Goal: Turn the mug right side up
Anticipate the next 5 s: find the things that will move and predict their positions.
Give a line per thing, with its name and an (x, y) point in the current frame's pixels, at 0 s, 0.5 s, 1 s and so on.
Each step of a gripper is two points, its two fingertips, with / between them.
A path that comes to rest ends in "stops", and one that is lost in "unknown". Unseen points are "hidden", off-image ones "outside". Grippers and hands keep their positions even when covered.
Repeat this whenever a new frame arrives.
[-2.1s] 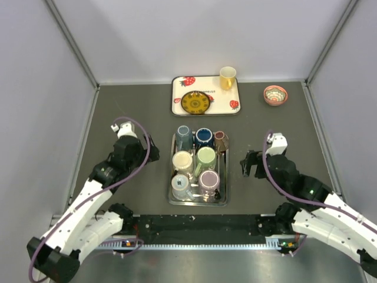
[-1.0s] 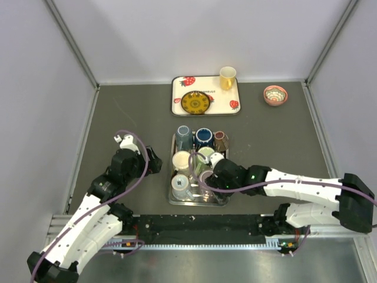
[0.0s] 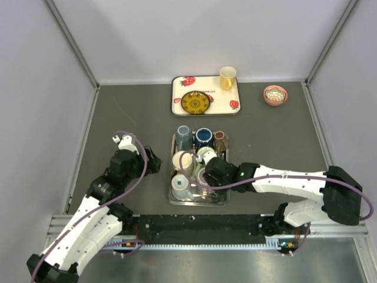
purple mug with black handle: (207, 180) (207, 179) (210, 182) (207, 166) (204, 144) (203, 130) (200, 132) (197, 133) (196, 131) (197, 127) (198, 124)
robot's left gripper: (143, 164)/(161, 161) (143, 164)/(161, 161) (142, 164)/(159, 160) (136, 157)/(153, 152) (136, 148)/(150, 142) (161, 148)/(167, 148) (181, 149)/(184, 152) (191, 147)/(193, 150) (195, 150)/(197, 153) (197, 144)/(196, 146) (199, 143)/(198, 144)
robot's right gripper: (213, 189)/(217, 186) (214, 187)/(215, 187) (219, 191)/(220, 191) (219, 179)/(219, 178) (212, 146)/(212, 146) (209, 144)/(209, 144) (205, 146)/(205, 146) (203, 145)/(203, 145) (201, 144)/(201, 144) (202, 141)/(202, 141) (202, 141)/(202, 140)

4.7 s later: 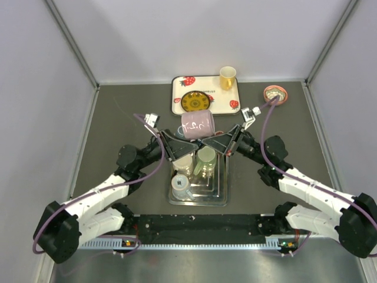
purple mug with black handle: (198, 125) (199, 124) (200, 126) (200, 126) (171, 115) (145, 104) (148, 108) stops
robot's left gripper: (199, 144)/(198, 145) (200, 142)/(198, 143) (200, 141)/(199, 141) (198, 144)/(198, 144) (181, 135)/(183, 136) (141, 124)/(144, 123) (144, 115)/(146, 114) (147, 119)/(150, 118) (136, 112)/(149, 109) (154, 143)/(175, 141) (139, 165)/(156, 157)
robot's right gripper: (202, 141)/(202, 140) (202, 140)/(202, 140) (202, 141)/(202, 141) (201, 155)/(202, 153) (204, 159)/(207, 156) (225, 154)/(232, 152) (228, 159)/(236, 157) (227, 159)/(237, 156) (223, 159)/(243, 154) (217, 162)/(236, 158) (197, 191)/(210, 178)

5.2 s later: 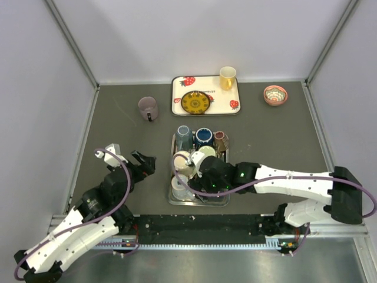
pale blue footed mug: (181, 187) (181, 187) (181, 187) (180, 185) (185, 177) (198, 152) (199, 138) (198, 137) (197, 135) (200, 132) (203, 131)
robot's left gripper: (138, 165)/(154, 157) (139, 167)/(156, 159) (140, 168)/(156, 161) (140, 169)/(156, 162) (140, 169)/(156, 162) (143, 157)/(159, 151) (188, 156)/(194, 159) (194, 152)/(194, 160) (200, 149)/(200, 153) (202, 147)/(201, 149) (203, 148)/(202, 148)
robot's right gripper: (196, 196)/(206, 183) (185, 197)/(193, 185) (185, 194)/(191, 187) (189, 191)/(189, 190) (192, 187)/(193, 186) (209, 161)/(210, 160) (205, 149)/(205, 148) (202, 149)/(203, 149) (201, 149)/(201, 148) (202, 146)/(202, 146) (204, 146)/(204, 146)

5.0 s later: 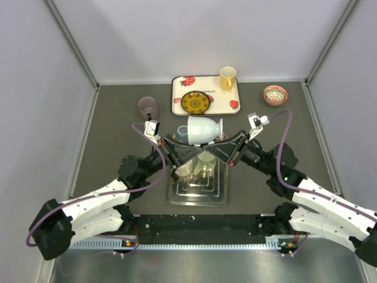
pale blue footed mug: (204, 131) (193, 128) (170, 117) (146, 106) (127, 110) stops
robot's left gripper: (203, 148)/(203, 148) (199, 150)/(200, 150) (187, 143)/(188, 143) (150, 118)/(152, 118) (128, 120)/(130, 119) (128, 124)/(130, 123) (130, 122)/(132, 121) (131, 118)/(133, 117) (124, 118)/(133, 113) (136, 143)/(156, 137) (150, 164)/(166, 162)
robot's right gripper: (204, 147)/(205, 146) (203, 153)/(205, 151) (205, 161)/(208, 157) (220, 159)/(225, 156) (228, 161)/(233, 158) (231, 158)/(238, 155) (229, 157)/(236, 154) (227, 158)/(234, 154) (225, 159)/(236, 154) (215, 159)/(231, 155) (200, 173)/(215, 172)

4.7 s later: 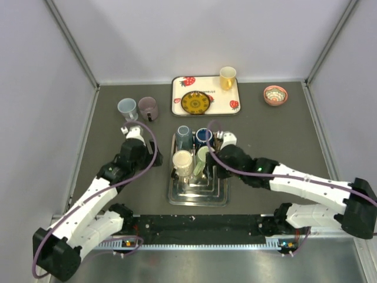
light green mug: (206, 160) (206, 160) (206, 160) (206, 160) (206, 160) (207, 160) (208, 160) (210, 158) (208, 145) (203, 135) (199, 133)
robot's left gripper: (145, 160)/(162, 156) (150, 165)/(165, 163) (149, 166)/(164, 162) (150, 167)/(164, 164) (151, 167)/(165, 164) (152, 167)/(165, 164) (153, 167)/(166, 164) (153, 166)/(166, 163) (158, 149)/(168, 149) (180, 151)/(182, 154) (192, 152)/(192, 156)
robot's right gripper: (204, 171)/(220, 167) (195, 166)/(211, 167) (197, 163)/(210, 166) (205, 165)/(215, 167) (206, 166)/(213, 166) (208, 168)/(210, 168) (213, 170)/(215, 170) (213, 170)/(214, 170) (210, 153)/(211, 153) (207, 146)/(207, 146) (201, 147)/(201, 147)

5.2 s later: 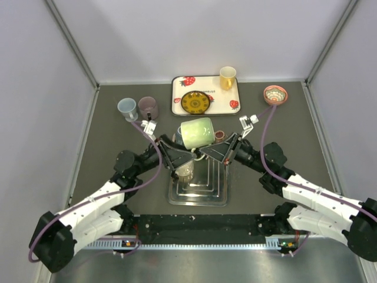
light green mug: (197, 134) (200, 131) (202, 129) (204, 130) (206, 131) (202, 135) (191, 131) (162, 110) (115, 113) (108, 120) (108, 118)
robot's left gripper: (196, 150)/(196, 154) (201, 149)/(201, 150) (202, 146)/(201, 147) (205, 145)/(205, 145) (204, 147)/(205, 148) (197, 150)/(199, 151) (190, 147)/(191, 148) (159, 126)/(161, 126) (117, 130)/(120, 128) (109, 132)/(112, 131) (111, 132)/(113, 131)
robot's right gripper: (200, 148)/(201, 148) (201, 145)/(201, 145) (202, 144)/(202, 144) (205, 143)/(205, 143) (206, 147)/(207, 147) (204, 153)/(207, 151) (205, 157)/(208, 154) (216, 162)/(221, 159) (222, 162)/(227, 160) (224, 163)/(230, 160) (224, 161)/(230, 158)

